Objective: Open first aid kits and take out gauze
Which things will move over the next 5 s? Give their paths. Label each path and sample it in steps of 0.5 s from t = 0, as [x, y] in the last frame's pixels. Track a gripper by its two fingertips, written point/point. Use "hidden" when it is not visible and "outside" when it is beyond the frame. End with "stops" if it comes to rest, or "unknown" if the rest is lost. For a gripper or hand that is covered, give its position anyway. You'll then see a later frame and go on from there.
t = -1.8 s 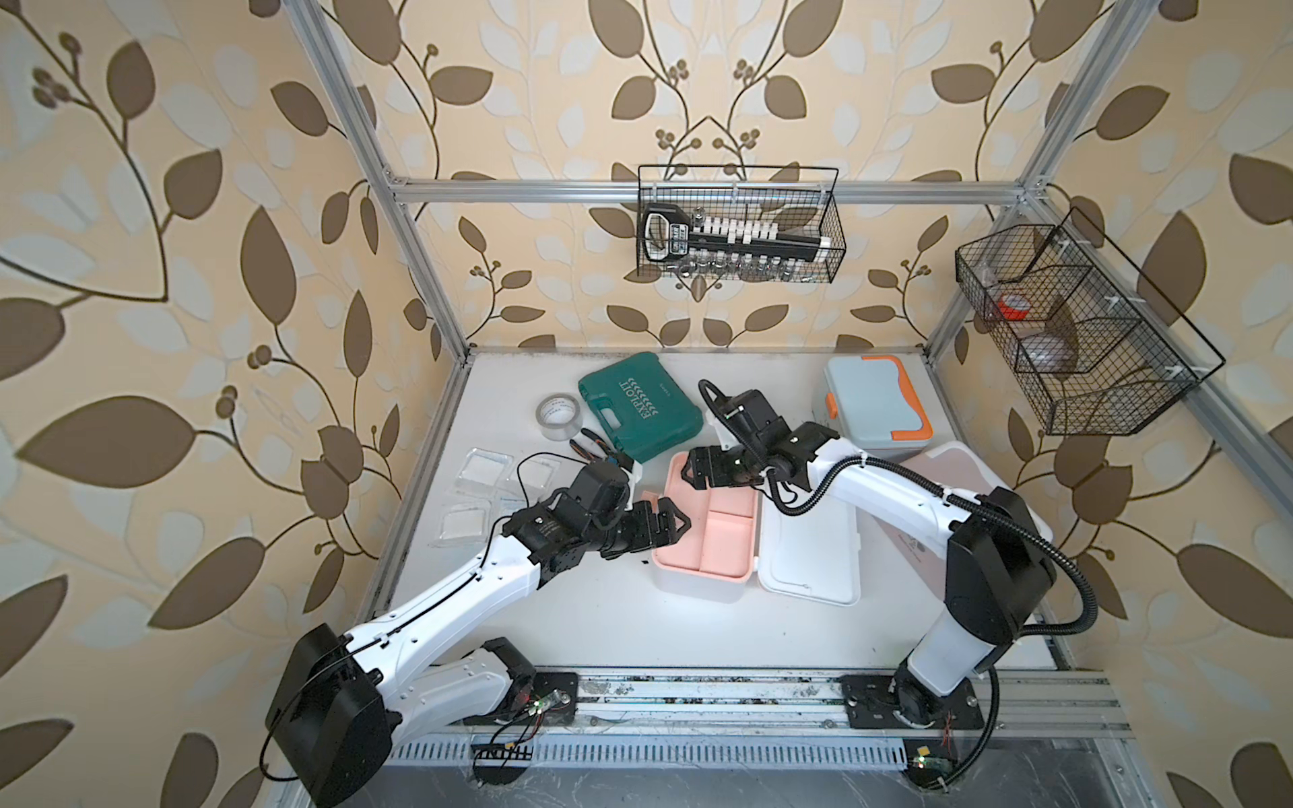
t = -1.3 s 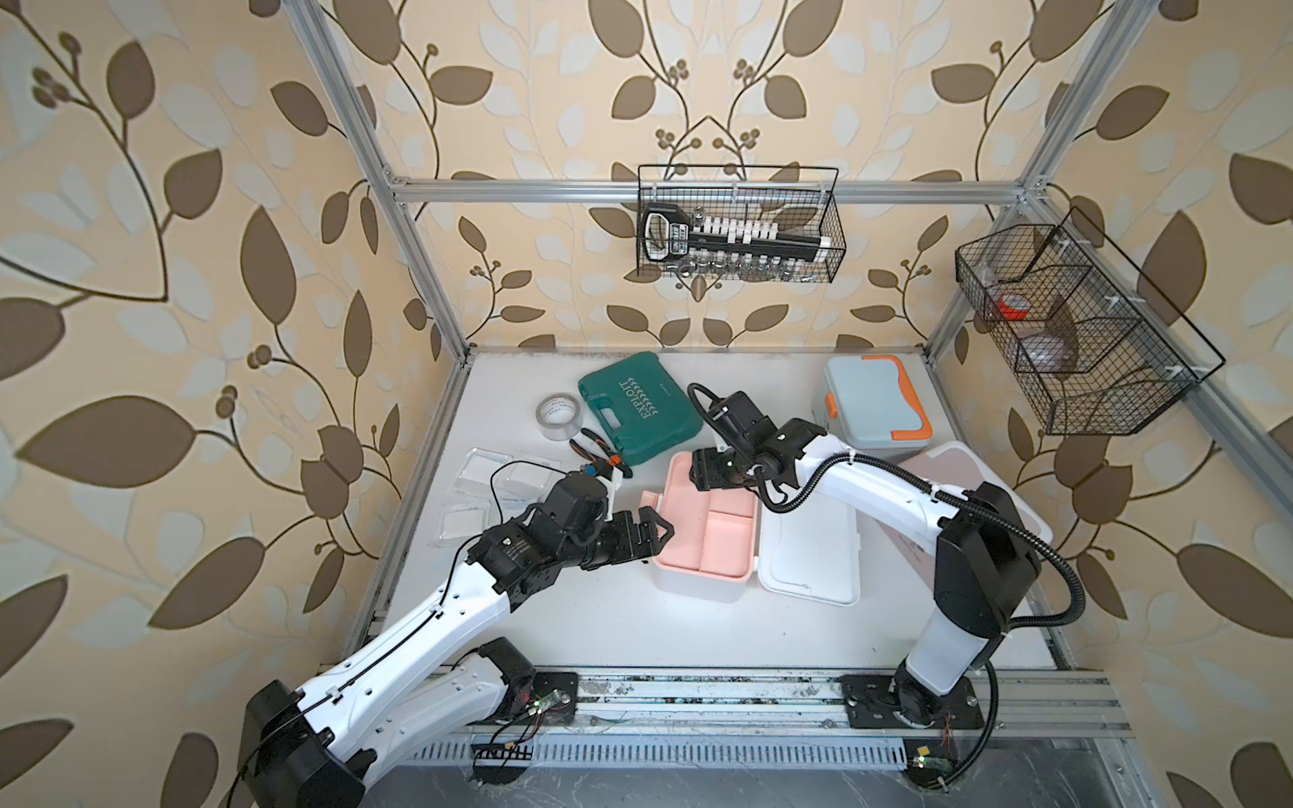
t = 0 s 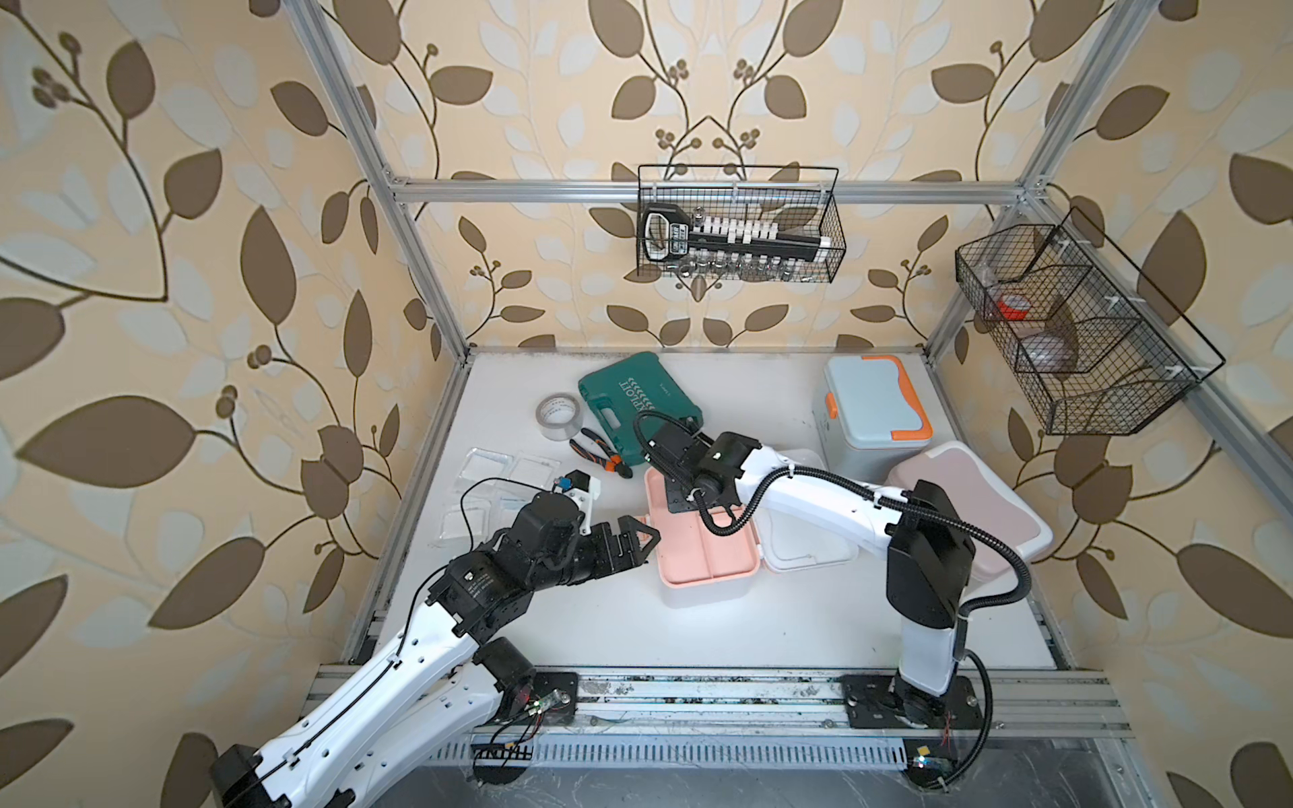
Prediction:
pink divided tray: [703, 525] [708, 514] [712, 496] [767, 470] [766, 482] [713, 517] [702, 525] stops
robot's left gripper: [616, 550]/[658, 536] [614, 552]/[655, 537] [610, 550]/[650, 535] [595, 521]/[630, 522] [593, 515]/[636, 514] [594, 528]/[642, 518] [588, 533]/[635, 521] [587, 533]/[634, 521] [589, 534]/[636, 521] [609, 521]/[657, 510] [667, 504]/[720, 503]
robot's right gripper: [691, 492]/[693, 492] [692, 490]/[694, 489] [688, 473]/[690, 473] [763, 426]/[765, 425] [767, 432]/[768, 432] [684, 488]/[685, 488] [689, 497]/[690, 497] [693, 491]/[695, 491] [690, 494]/[692, 494] [694, 465]/[743, 468] [812, 453]/[856, 473]

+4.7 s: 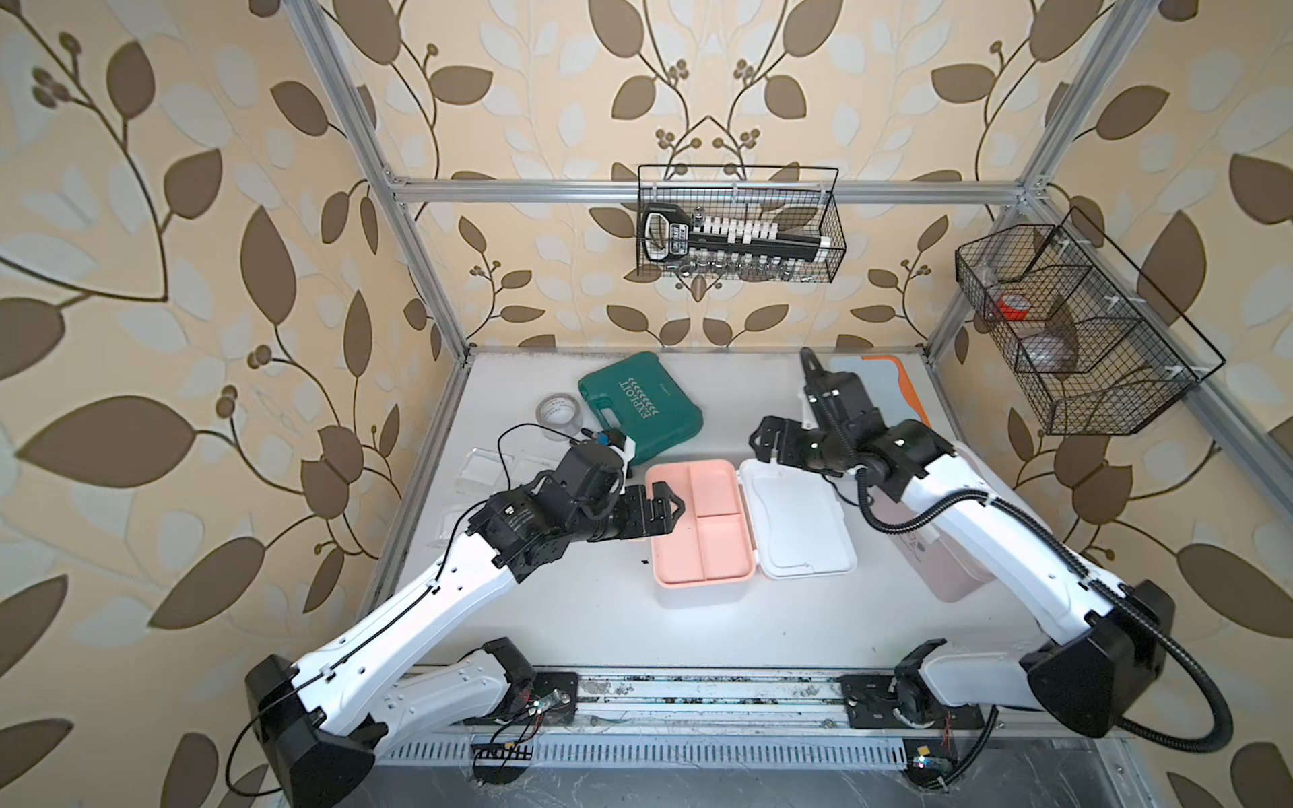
white first aid kit with pink handle: [743, 527] [743, 527] [744, 527] [745, 524] [743, 515] [719, 517] [713, 521] stops
robot's left gripper: [632, 515]/[683, 508] [677, 501]/[730, 500] [688, 517]/[738, 516] [694, 516]/[743, 513] [698, 515]/[746, 512] [702, 516]/[750, 512] [632, 506]/[677, 496] [618, 527]/[650, 505] [641, 524]/[661, 496] [656, 520]/[671, 493] [638, 542]/[662, 512]
robot's right gripper: [751, 441]/[801, 452] [813, 466]/[855, 487] [802, 481]/[838, 502] [799, 463]/[825, 486] [804, 428]/[821, 452] [760, 431]/[775, 446] [697, 465]/[724, 466] [676, 506]/[716, 496] [689, 513]/[707, 507] stops

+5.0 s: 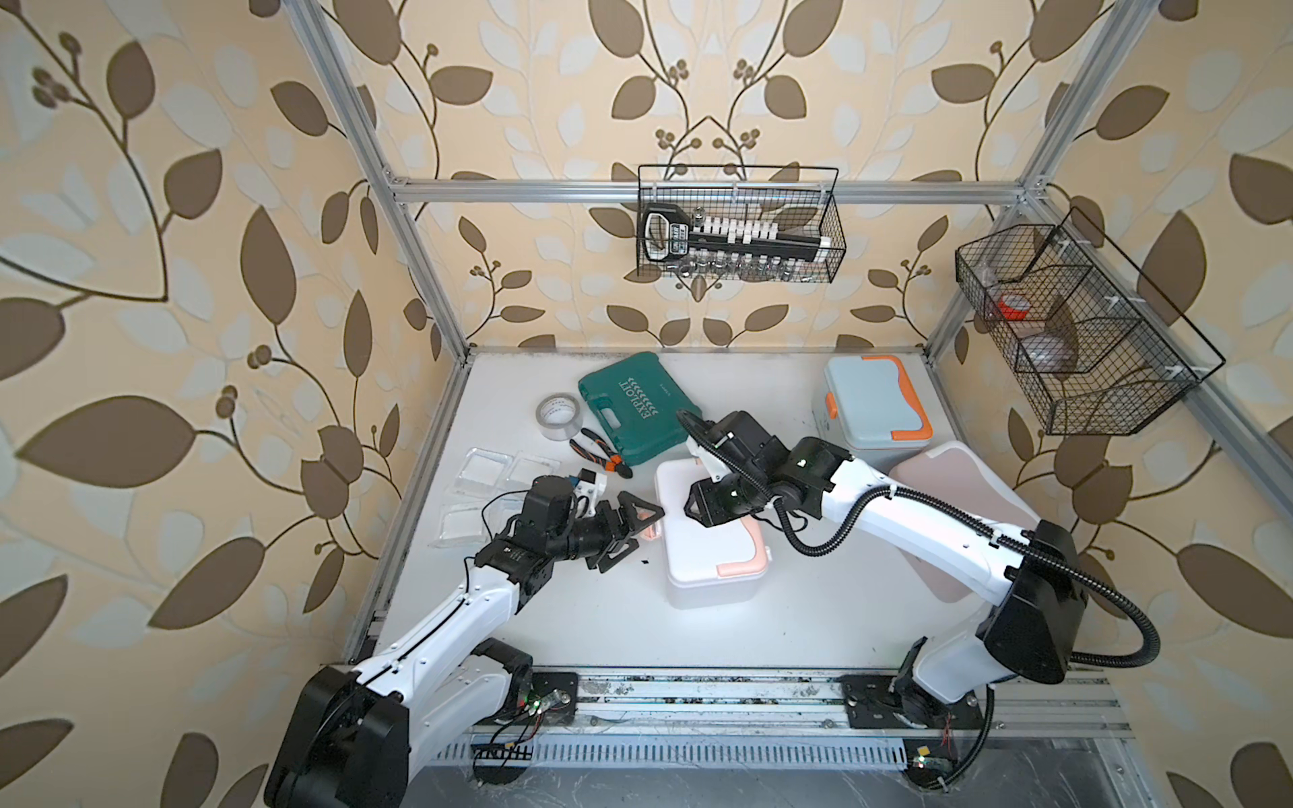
white first aid kit with pink handle: [713, 529] [713, 529] [713, 529] [713, 529] [713, 529] [711, 528] [709, 527] [713, 526] [741, 509] [753, 462] [750, 417]
robot's left gripper: [638, 542]/[662, 512] [636, 538]/[661, 510] [648, 528]/[671, 501] [652, 527]/[677, 501] [650, 525]/[677, 499] [656, 529]/[686, 503] [648, 527]/[684, 507] [636, 540]/[677, 522] [698, 487]/[739, 473] [691, 464]/[733, 450] [684, 451]/[727, 438]
robot's right gripper: [686, 512]/[705, 506] [686, 512]/[704, 506] [685, 511]/[703, 505] [689, 514]/[715, 506] [728, 529]/[761, 522] [723, 528]/[755, 522] [727, 529]/[775, 518] [696, 654]/[730, 610] [724, 593]/[769, 579] [765, 513]/[815, 511] [739, 432]/[783, 427]

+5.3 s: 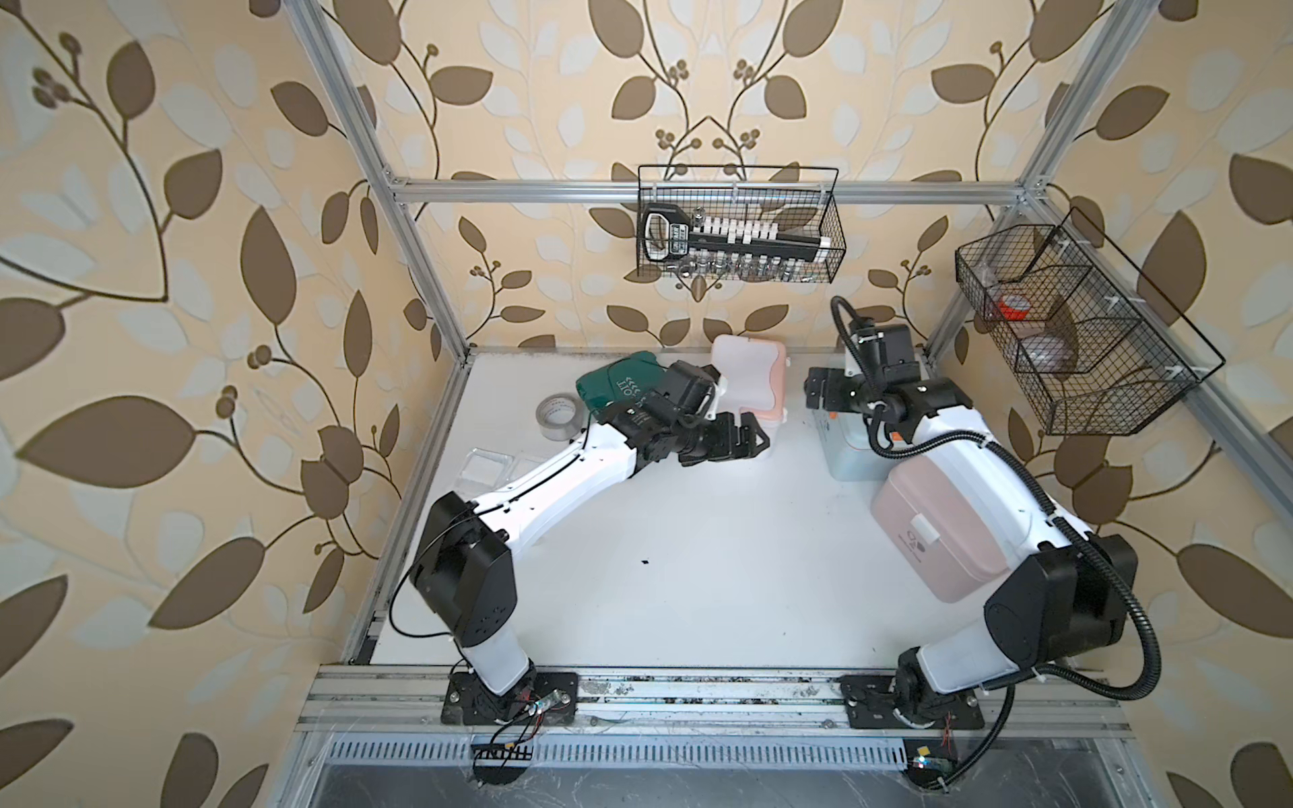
blue first aid kit with orange handle: [873, 414] [875, 414] [871, 415] [841, 424] [807, 451] [803, 468] [814, 480] [820, 495] [795, 527] [788, 536] [790, 537]
robot's left gripper: [722, 451]/[769, 444] [805, 432]/[852, 429] [813, 428]/[857, 425] [805, 422]/[847, 417] [762, 462]/[807, 456] [748, 510]/[798, 510] [757, 455]/[803, 458] [788, 519]/[836, 525] [745, 563]/[796, 568] [700, 527]/[740, 520] [729, 520]/[749, 502]
robot's right gripper: [806, 386]/[857, 389] [871, 390]/[922, 402] [873, 378]/[918, 394] [841, 395]/[882, 411] [803, 453]/[846, 464] [797, 497]/[848, 506] [825, 446]/[868, 468] [818, 449]/[858, 466] [776, 499]/[818, 505] [770, 501]/[819, 501] [764, 529]/[783, 526]

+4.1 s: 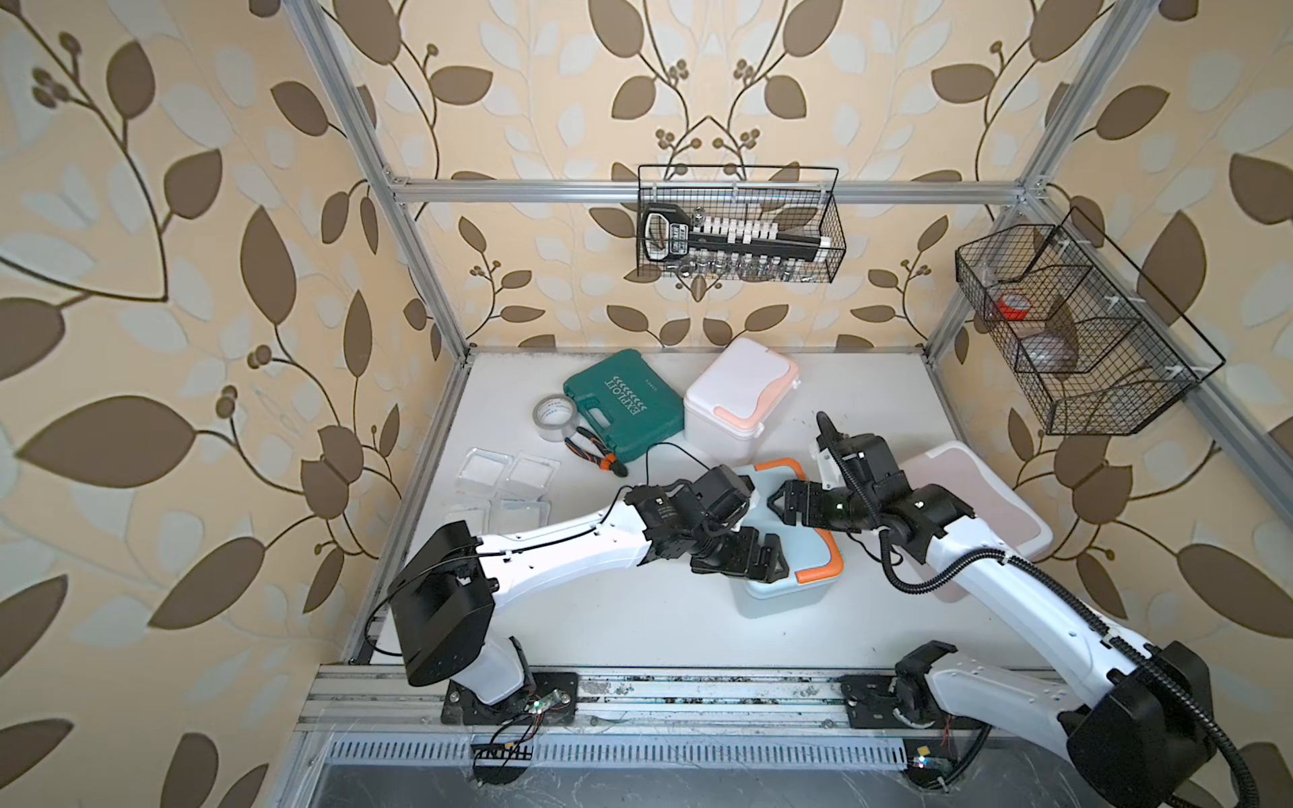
blue first aid kit with orange handle: [786, 535] [788, 536] [790, 537] [792, 537] [794, 537] [795, 537] [796, 537] [796, 537] [794, 537] [767, 544] [758, 546]
robot's left gripper: [735, 564]/[786, 570] [697, 524]/[733, 511] [730, 522]/[749, 503] [739, 529]/[755, 507] [741, 531]/[752, 506] [736, 516]/[741, 496] [694, 523]/[731, 505] [706, 542]/[758, 538] [689, 544]/[741, 542] [635, 556]/[685, 546] [646, 535]/[692, 521]
robot's right gripper: [769, 504]/[811, 510] [766, 510]/[808, 505] [761, 528]/[780, 525] [761, 523]/[777, 521] [759, 519]/[775, 517] [755, 514]/[771, 512] [775, 504]/[819, 502] [809, 508]/[855, 515] [797, 512]/[839, 518] [765, 522]/[797, 527] [746, 528]/[777, 533]

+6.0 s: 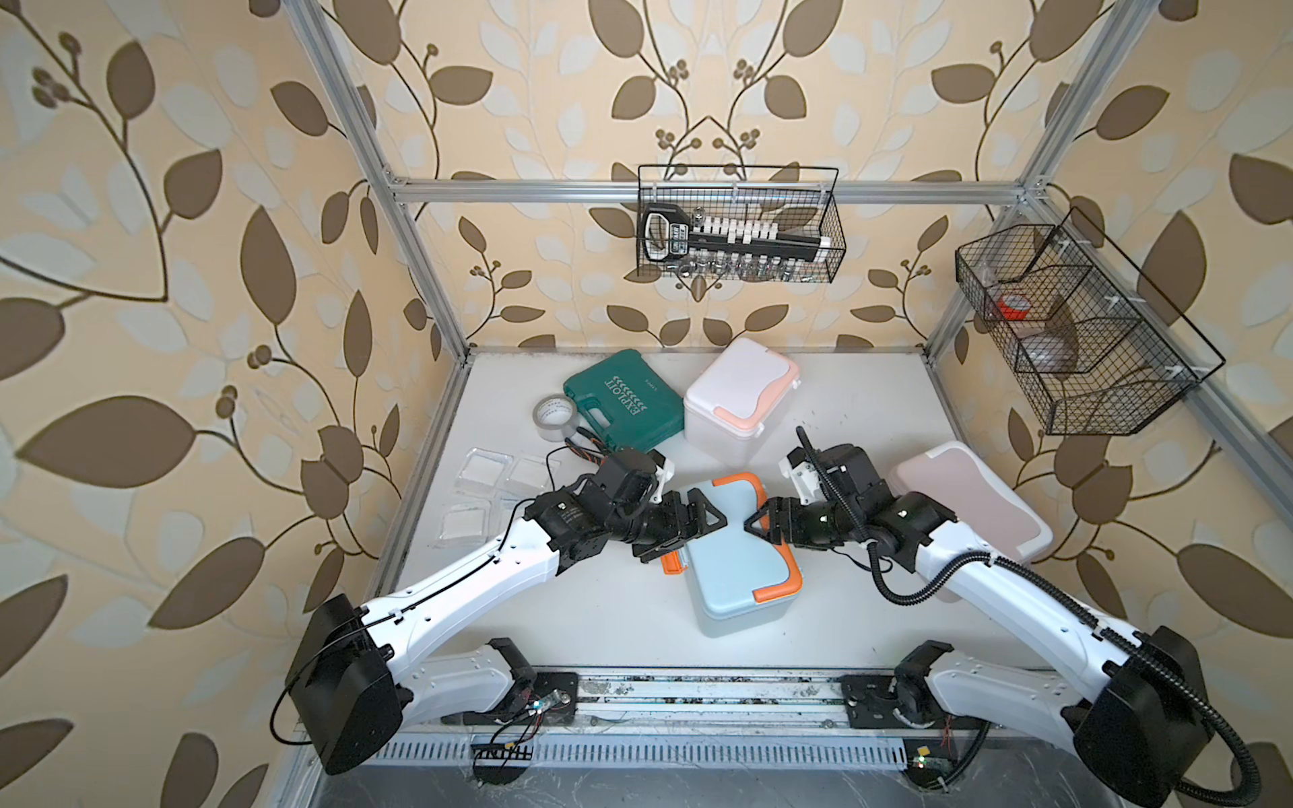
robot's left gripper: [685, 542]/[725, 523] [679, 546]/[720, 527] [681, 553]/[723, 534] [682, 552]/[724, 532] [679, 552]/[721, 529] [666, 538]/[702, 507] [685, 514]/[717, 484] [730, 481]/[764, 453] [804, 455]/[853, 441] [729, 466]/[782, 463] [686, 495]/[730, 498]
robot's right gripper: [746, 527]/[775, 532] [744, 526]/[773, 530] [744, 525]/[773, 530] [743, 525]/[772, 530] [737, 525]/[765, 530] [718, 522]/[751, 527] [721, 516]/[758, 523] [779, 468]/[804, 487] [833, 454]/[856, 480] [830, 461]/[854, 486] [775, 501]/[806, 508]

